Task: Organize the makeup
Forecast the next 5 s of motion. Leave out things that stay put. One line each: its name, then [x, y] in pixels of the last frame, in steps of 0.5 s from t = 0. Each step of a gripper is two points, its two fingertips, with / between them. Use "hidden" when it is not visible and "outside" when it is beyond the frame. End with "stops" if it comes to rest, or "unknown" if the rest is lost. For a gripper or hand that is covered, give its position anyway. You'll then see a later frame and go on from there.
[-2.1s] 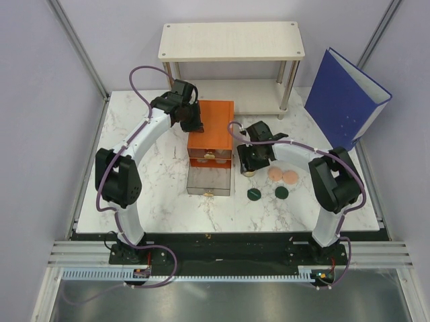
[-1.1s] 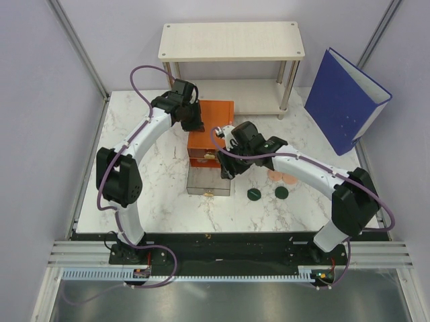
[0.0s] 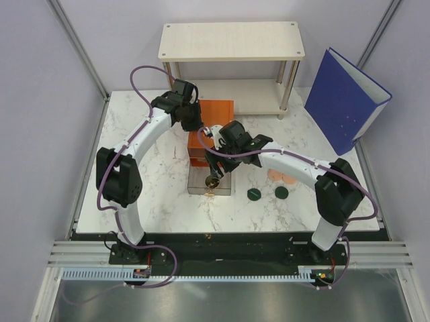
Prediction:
peach makeup puff: [275, 174] [275, 174] [275, 174] hidden [261, 165] [232, 168] [219, 178] [225, 179] stops
peach makeup puff: [290, 177] [290, 177] [290, 177] [290, 177] [290, 177] [290, 177] [290, 177] [290, 177] [290, 177] [288, 175] [239, 163]
robot's right gripper: [212, 175]/[224, 165] [256, 165]/[268, 161] [272, 176]/[281, 174] [273, 173]/[273, 173] [264, 163]/[264, 163] [232, 170]/[232, 170] [222, 176]/[232, 169] [267, 164]/[278, 162] [286, 178]/[291, 178] [284, 178]/[284, 178] [241, 166]/[241, 166]

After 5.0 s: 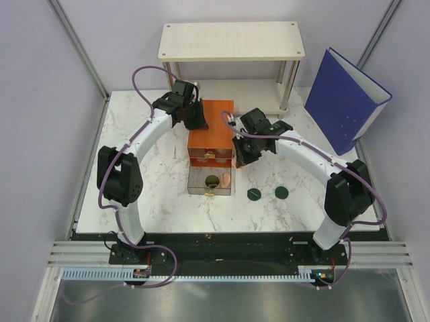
peach makeup puff: [238, 162] [219, 173] [212, 170] stops
dark green makeup puff: [282, 193] [282, 193] [282, 193] [282, 193] [280, 192] [263, 185] [226, 166] [210, 180] stops
robot's right gripper: [238, 165]/[238, 165] [218, 172]/[223, 170] [236, 175]/[244, 171] [277, 187]/[286, 185] [279, 192]/[279, 192] [265, 178]/[265, 178] [224, 165]/[224, 165] [210, 171]/[220, 164] [247, 171]/[256, 168] [254, 192]/[262, 190] [256, 193]/[256, 193]

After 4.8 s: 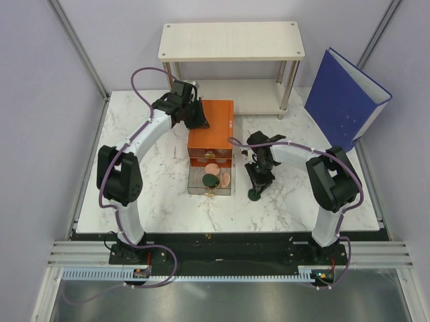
dark green makeup puff: [210, 180] [210, 180] [210, 180] [210, 180] [210, 180] [210, 180] hidden hidden [208, 162] hidden hidden
dark green makeup puff: [254, 195] [251, 179] [226, 171] [212, 171] [210, 171] [210, 171] [210, 171] [210, 171] hidden hidden hidden
clear drawer with gold handle: [210, 178] [210, 178] [210, 178] [210, 178] [210, 178] [210, 178] [210, 178] [210, 174] [210, 161] [211, 156] [211, 152]
robot's left gripper: [209, 127]/[209, 127] [209, 127]/[209, 127] [210, 126]/[210, 126] [210, 126]/[210, 126] [208, 126]/[208, 126] [197, 142]/[197, 142] [205, 194]/[205, 194] [211, 195]/[211, 195] [210, 178]/[210, 178] [208, 166]/[208, 166] [207, 166]/[207, 166]
robot's right gripper: [255, 194]/[257, 193] [255, 183]/[255, 183] [229, 164]/[229, 164] [220, 164]/[230, 158] [221, 123]/[221, 123] [214, 122]/[214, 122] stops

